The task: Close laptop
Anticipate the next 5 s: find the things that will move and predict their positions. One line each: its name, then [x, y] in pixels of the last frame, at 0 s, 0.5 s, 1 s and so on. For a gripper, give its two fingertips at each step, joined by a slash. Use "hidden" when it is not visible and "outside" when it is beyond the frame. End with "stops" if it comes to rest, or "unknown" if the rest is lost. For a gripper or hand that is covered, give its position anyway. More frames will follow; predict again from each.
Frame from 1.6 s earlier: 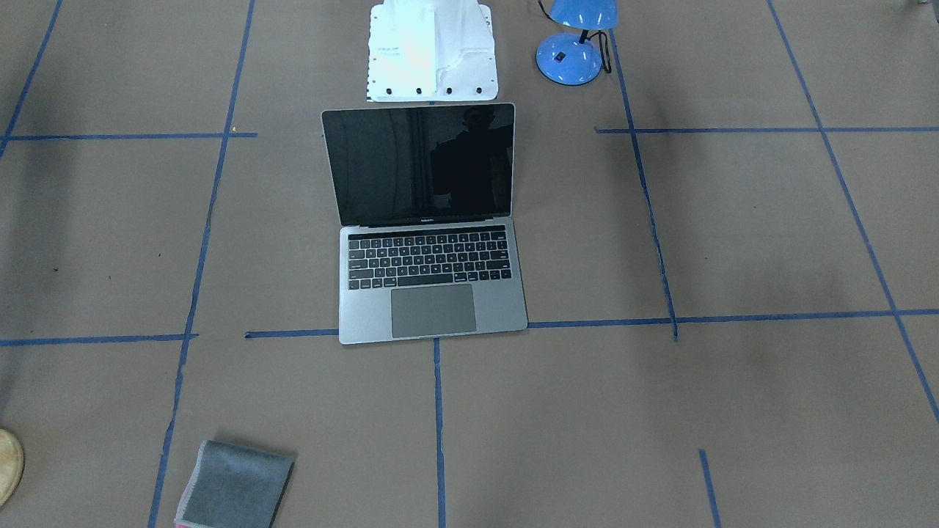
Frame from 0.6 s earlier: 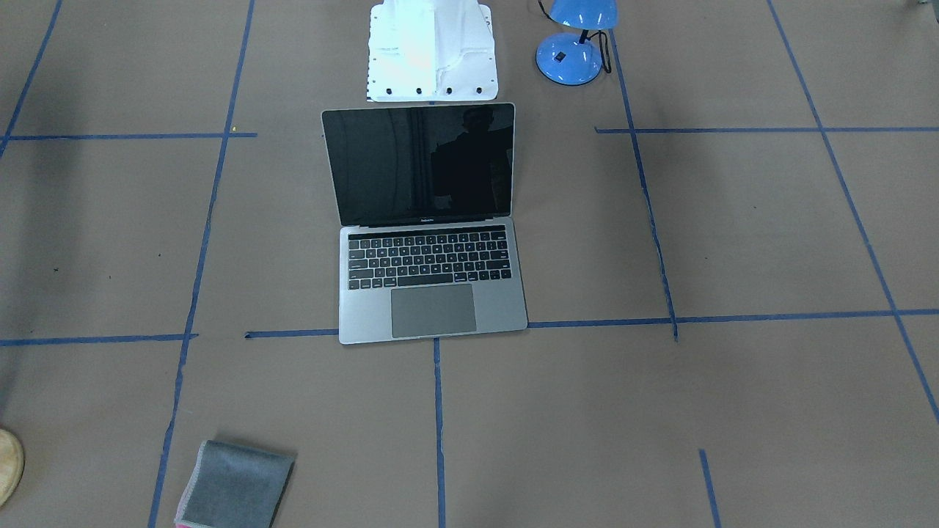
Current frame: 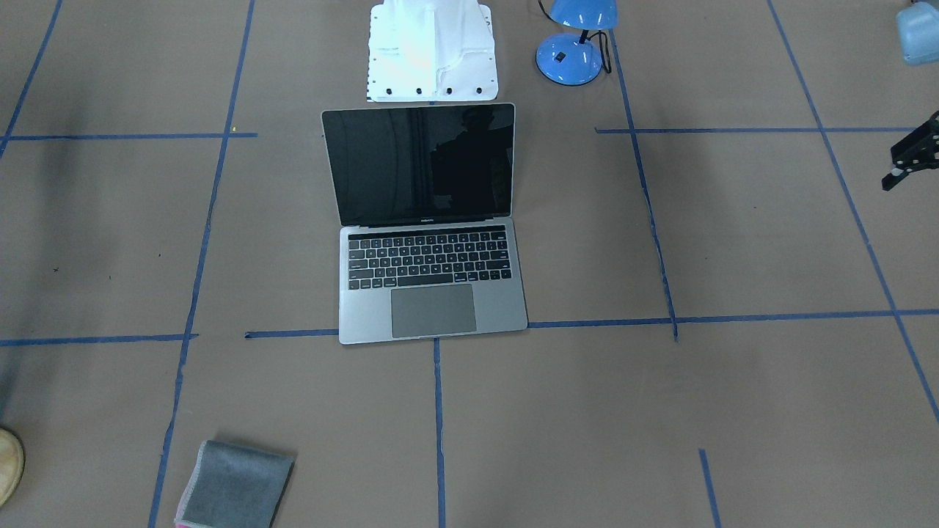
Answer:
robot's left gripper: outside/[886, 188] [825, 204]/[776, 186] [704, 183]/[665, 158] [633, 169]/[611, 152] [572, 142]/[571, 141] [524, 117]/[523, 116] [503, 103]/[502, 103] [500, 101]/[500, 101] [501, 102]/[501, 102] [505, 115]/[505, 114] [507, 128]/[507, 127]
robot's right gripper: outside [73, 191]/[26, 202] [158, 161]/[128, 171] [221, 139]/[215, 141] [256, 112]/[256, 112] [280, 97]/[280, 97] [302, 99]/[302, 99] [314, 103]/[314, 103] [318, 111]/[318, 111] [322, 120]/[322, 120] [333, 132]/[333, 132]

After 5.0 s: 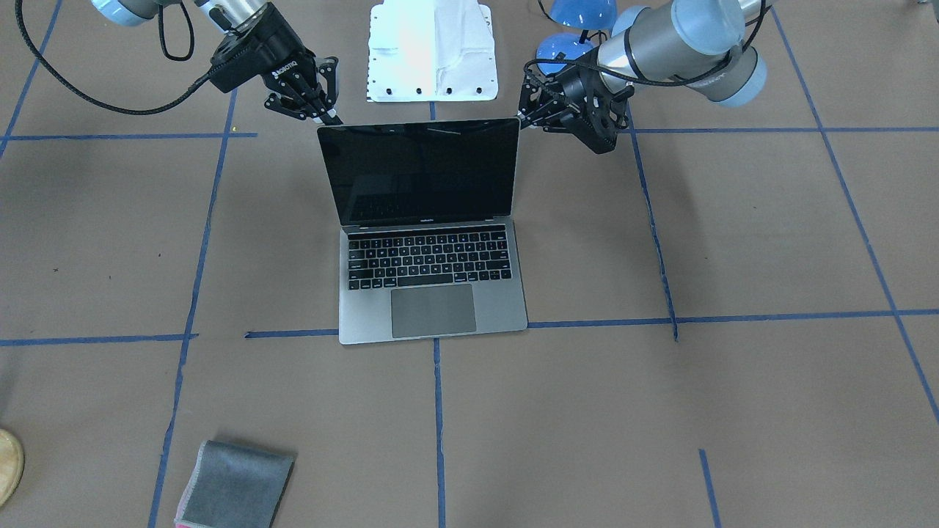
silver laptop: [425, 230] [425, 237] [425, 243] [427, 256] [429, 265] [430, 271] [431, 276] stops
robot's left gripper: [507, 128]/[507, 128] [507, 138]/[506, 138] [511, 144]/[511, 144] [510, 163]/[509, 163] [514, 190]/[514, 190] [512, 221]/[512, 221] [516, 257]/[516, 257] [521, 293]/[520, 293] [520, 299]/[519, 299] [549, 306]/[539, 305] [695, 322]/[648, 315]
robot's right gripper: [333, 132]/[333, 132] [325, 143]/[325, 143] [320, 156]/[320, 156] [325, 184]/[325, 184] [329, 216]/[329, 216] [329, 246]/[329, 246] [329, 277]/[329, 277] [337, 308]/[337, 308] [340, 313]/[340, 313] [318, 321]/[304, 320] [188, 335]/[133, 338]

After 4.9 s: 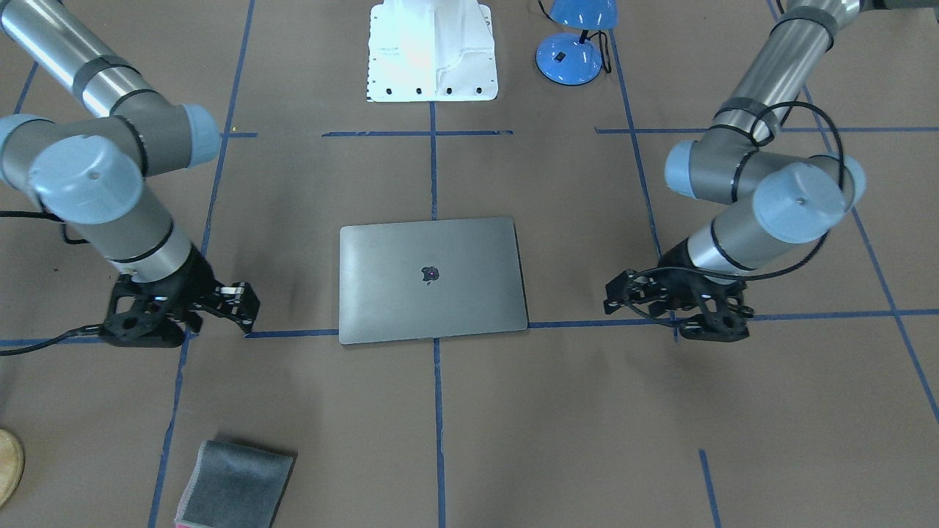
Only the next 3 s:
robot's left gripper: [641, 316]/[605, 313] [862, 328]/[806, 313] outside outside stops
robot's right gripper: [239, 333]/[193, 333] [21, 320]/outside outside outside outside outside outside

